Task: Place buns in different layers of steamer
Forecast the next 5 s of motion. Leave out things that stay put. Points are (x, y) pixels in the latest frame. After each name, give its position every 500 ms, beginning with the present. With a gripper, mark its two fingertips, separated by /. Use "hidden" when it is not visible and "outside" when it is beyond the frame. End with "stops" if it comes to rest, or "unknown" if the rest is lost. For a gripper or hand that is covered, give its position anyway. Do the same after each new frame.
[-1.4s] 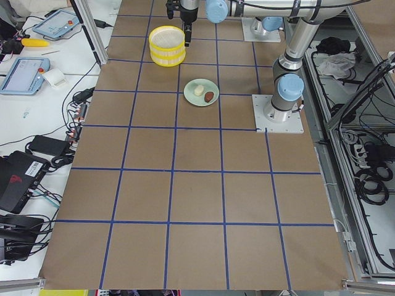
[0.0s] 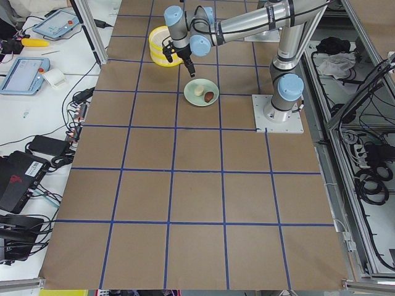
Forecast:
white bun: (199, 90) (199, 90) (199, 90) (199, 90) (199, 90) (199, 90) (192, 85) (179, 74) (164, 63) hidden hidden
yellow steamer layer: (167, 41) (167, 41) (167, 41) (167, 41) (166, 41) (166, 40) (166, 27) (167, 12) (168, 2) stops
robot's left gripper: (192, 75)/(186, 64) (198, 84)/(190, 76) (200, 90)/(193, 83) (201, 92)/(194, 86) (201, 93)/(195, 87) (198, 93)/(194, 89) (189, 87)/(189, 87) (177, 76)/(177, 75) (159, 63)/(158, 62) (154, 47)/(154, 46) (157, 46)/(157, 45)
robot's right gripper: (183, 1)/outside (173, 17)/(174, 9) (168, 29)/(169, 21) (167, 34)/(168, 25) (167, 33)/(168, 30) (167, 31)/(167, 30) (167, 19)/(167, 19) outside outside stops

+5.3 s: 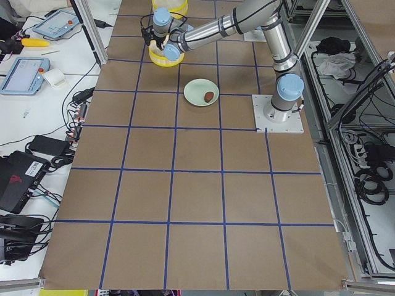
yellow steamer layer: (170, 2) (169, 2) (169, 1) (164, 14) (160, 28) (163, 37) (164, 39) stops
robot's left gripper: (159, 46)/(158, 45) (161, 48)/(158, 41) (160, 53)/(154, 41) (167, 72)/(161, 60) (188, 87)/(181, 78) (202, 90)/(194, 83) (204, 92)/(198, 86) (207, 94)/(201, 88) (208, 96)/(202, 91) (208, 96)/(203, 92) (205, 96)/(202, 94)
robot's right gripper: outside outside outside (168, 2)/(168, 1) (164, 19)/(164, 18) (167, 29)/(168, 28) stops

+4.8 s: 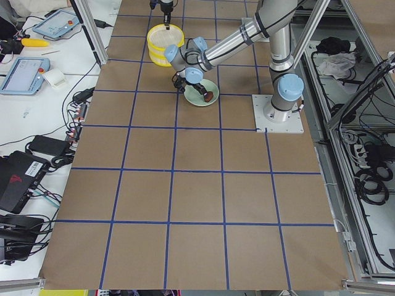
brown bun: (209, 96) (202, 94) (195, 91) (186, 87) (173, 80) (162, 68) (159, 47) (160, 36) (160, 34) (157, 35) (154, 35)
robot's left gripper: (207, 97)/(202, 93) (202, 95)/(201, 95) (195, 92)/(194, 92) (183, 87)/(182, 87) (171, 82)/(171, 82) (159, 67)/(159, 66) (155, 44)/(155, 44) (158, 34)/(158, 33) (161, 33)/(161, 32) (163, 38)/(161, 27) (163, 45)/(160, 31)
robot's right gripper: (169, 30)/(169, 29) (169, 30)/(169, 29) (169, 30)/(169, 29) (168, 32)/(169, 25) (168, 18)/(169, 9) outside outside stops

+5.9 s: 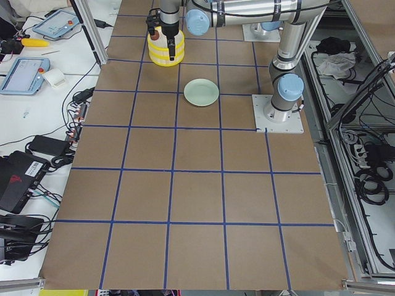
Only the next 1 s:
robot's left gripper: (172, 60)/(170, 47) (177, 64)/(175, 53) (180, 61)/(178, 48)

